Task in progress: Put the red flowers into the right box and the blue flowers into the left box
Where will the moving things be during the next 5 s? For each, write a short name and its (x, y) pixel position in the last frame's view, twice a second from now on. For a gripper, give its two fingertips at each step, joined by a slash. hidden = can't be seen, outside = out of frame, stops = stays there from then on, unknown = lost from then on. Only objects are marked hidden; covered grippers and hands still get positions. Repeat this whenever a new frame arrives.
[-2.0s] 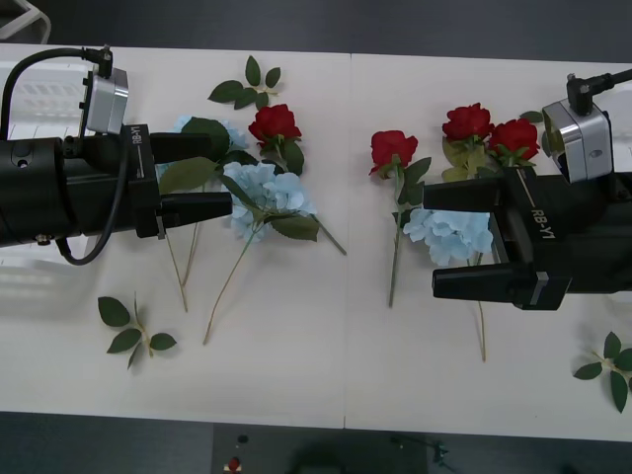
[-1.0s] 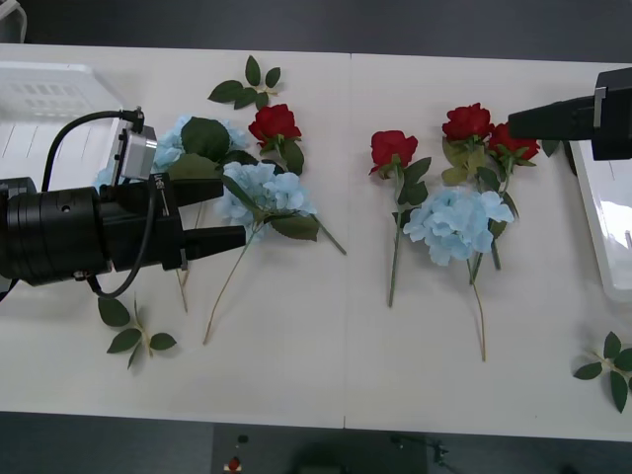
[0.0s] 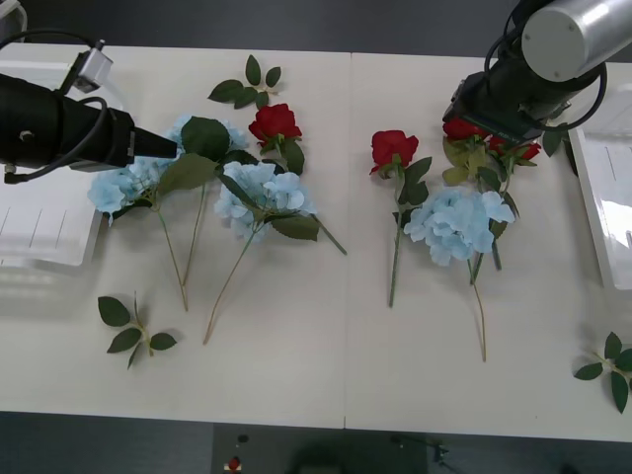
red rose: (504, 178) (504, 178) (504, 178) (503, 178) (500, 178) (496, 178) (544, 124) hidden hidden hidden hidden
blue hydrangea: (151, 196) (152, 194) (154, 192) (156, 191) (164, 188) (178, 181) (179, 180) (179, 181) (179, 181) (177, 182) (173, 184)
blue hydrangea: (206, 164) (206, 164) (206, 164) (206, 164) (209, 161) (216, 154) stops
blue hydrangea: (459, 240) (459, 240) (459, 240) (459, 240) (458, 240) (457, 240) (466, 205) (476, 230) (478, 239) stops
robot's left gripper: (170, 149)/(133, 155) (158, 158)/(109, 173) (169, 206)/(116, 218) (160, 203)/(108, 218) (175, 193)/(135, 202) (168, 197)/(167, 197) (161, 175)/(158, 175) (205, 194)/(156, 200) (213, 202)/(163, 208) (184, 206)/(178, 207) (186, 205)/(186, 205)
robot's right gripper: (451, 118)/(503, 143) (505, 127)/(552, 157) (511, 170)/(560, 191) (490, 177)/(535, 197) (473, 181)/(499, 193) (487, 187)/(487, 187) (533, 133)/(534, 133) outside outside outside outside

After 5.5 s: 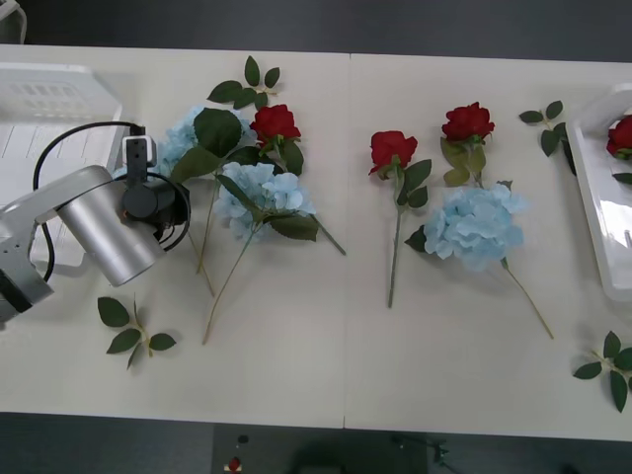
red rose: (474, 163) (474, 163) (474, 163) (474, 163) (482, 159) (491, 155) hidden hidden hidden hidden hidden
blue hydrangea: (169, 186) (170, 186) (170, 184) (169, 184) (168, 187) (167, 190) (123, 137) (79, 85) (40, 75) (4, 94) (41, 141)
robot's left gripper: (180, 200)/(146, 202) (189, 210)/(155, 214) (184, 198)/(184, 198) (170, 183)/(145, 183) (192, 195)/(140, 199) (183, 204)/(159, 207) (186, 197)/(186, 197) (140, 130)/(140, 130) (11, 84)/(11, 84) outside (43, 119)/outside
robot's right gripper: outside (550, 174)/(600, 172) (484, 146)/(531, 147) (445, 165)/(490, 168) (461, 164)/(471, 165) (486, 157)/(486, 157) outside outside outside outside (591, 272)/outside

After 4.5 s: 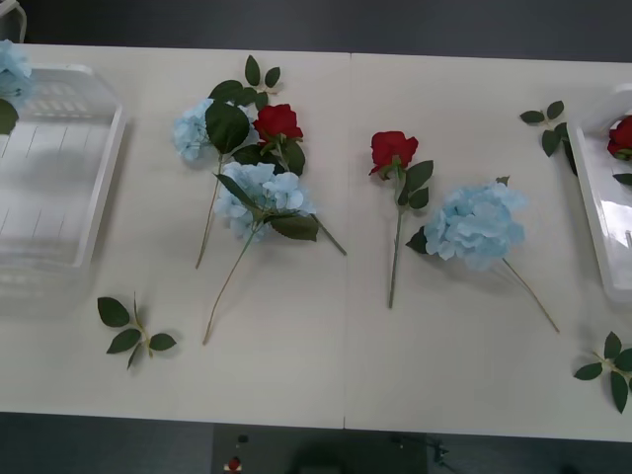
blue hydrangea: (4, 94) (41, 141) (41, 141) (41, 141) (41, 141) (41, 141) (41, 141) (41, 141) (40, 141) (35, 141) (34, 141)
blue hydrangea: (218, 148) (218, 148) (218, 148) (218, 148) (218, 148) (218, 148) (195, 134) (91, 91) (20, 138) (14, 138) (14, 143)
blue hydrangea: (478, 235) (478, 235) (478, 235) (489, 216) (500, 197) (512, 178) (520, 153) (390, 164) (319, 125) stops
robot's left gripper: outside (43, 119)/outside (170, 185)/(118, 180) (209, 168)/(158, 160) (230, 174)/(182, 163) (231, 179)/(208, 175) (207, 169)/(207, 169) (62, 97)/(62, 96) outside (120, 176)/(74, 161) (242, 246)/(231, 212)
robot's right gripper: outside (591, 272)/outside (498, 257)/(537, 233) (470, 247)/(503, 230) (485, 241)/(485, 241) (519, 192)/(519, 192) (516, 202)/(516, 202) (376, 184)/(376, 184) (319, 146)/(319, 145) stops

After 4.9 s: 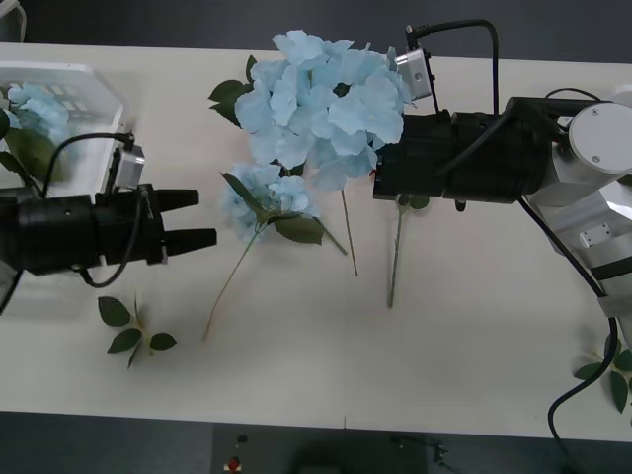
blue hydrangea: (264, 217) (264, 217) (264, 217) (264, 217) (264, 217) (264, 217) (264, 217) (264, 217) (264, 217) (262, 217) (244, 201)
blue hydrangea: (319, 120) (319, 120) (319, 120) (292, 112) (166, 71) hidden hidden (54, 135) (64, 140) stops
robot's left gripper: (214, 232)/(199, 197) (337, 257)/(327, 228) (378, 215)/(371, 206) (364, 210)/(364, 210) (221, 164)/(221, 164) (3, 123)/(3, 123) outside (39, 127)/(2, 124) (217, 201)/(181, 169) (258, 246)/(226, 206) (250, 249)/(241, 237)
robot's right gripper: (319, 144)/(319, 144) (319, 144)/(319, 144) (319, 144)/(319, 143) (317, 147)/(323, 135) (311, 158)/(326, 127) (349, 153)/(389, 146) (400, 167)/(448, 170) (367, 183)/(414, 189) (370, 177)/(408, 181) (392, 177)/(393, 177) (372, 176)/(410, 179)

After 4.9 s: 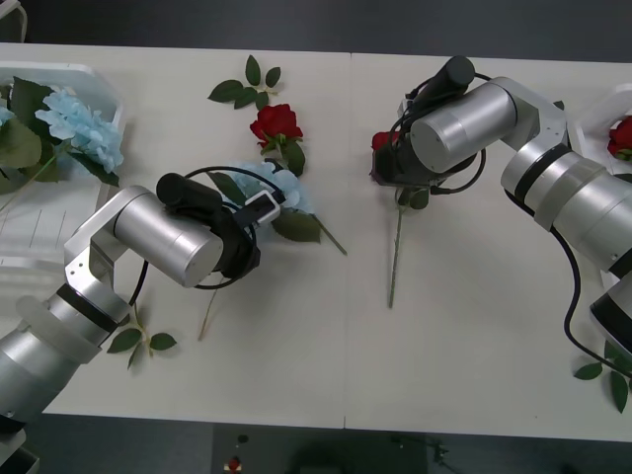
red rose: (400, 192) (398, 193) (394, 195) (452, 147) (515, 99) hidden hidden hidden hidden hidden hidden
red rose: (287, 160) (287, 160) (287, 160) (287, 160) (287, 160) (287, 160) (287, 160) (287, 160) (287, 160) (287, 160) (303, 134)
blue hydrangea: (258, 215) (187, 145) (93, 87) (15, 121) (27, 176) (52, 202) stops
robot's left gripper: (252, 252)/(239, 233) (231, 206)/(230, 206) (101, 125)/(101, 124) outside outside (166, 139)/(109, 144) (259, 142)/(202, 147) (279, 151)/(231, 150) (325, 157)/(277, 152) (317, 174)/(280, 169) (294, 175)/(294, 175)
robot's right gripper: (378, 176)/(407, 178) (359, 186)/(405, 188) (373, 187)/(385, 188) (387, 178)/(388, 178) outside outside outside (529, 85)/(571, 80) (494, 198)/(498, 170) (479, 211)/(467, 189) (500, 200)/(485, 180)

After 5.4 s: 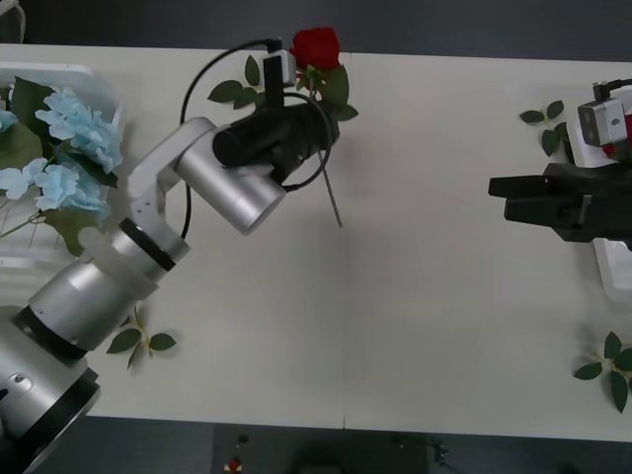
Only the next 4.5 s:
red rose: (323, 100) (228, 86) (261, 107) (322, 94) (383, 81) (432, 71) (429, 69) (428, 68) hidden hidden
robot's left gripper: (319, 112)/(318, 112) (223, 100)/(223, 100) (257, 126)/(256, 126) (353, 76)/(352, 76) (420, 57)/(420, 57) (439, 71)/(439, 71) (437, 70)/(437, 70) (444, 62)/(418, 72) (306, 127)/(293, 114) (141, 130)/(122, 96)
robot's right gripper: (506, 205)/(490, 186) (507, 208)/(489, 186) (496, 211)/(476, 186) (487, 216)/(469, 192) (448, 216)/(438, 187) (420, 200)/(424, 169) (405, 192)/(406, 185) (406, 188)/(406, 188) (409, 176)/(409, 176) outside

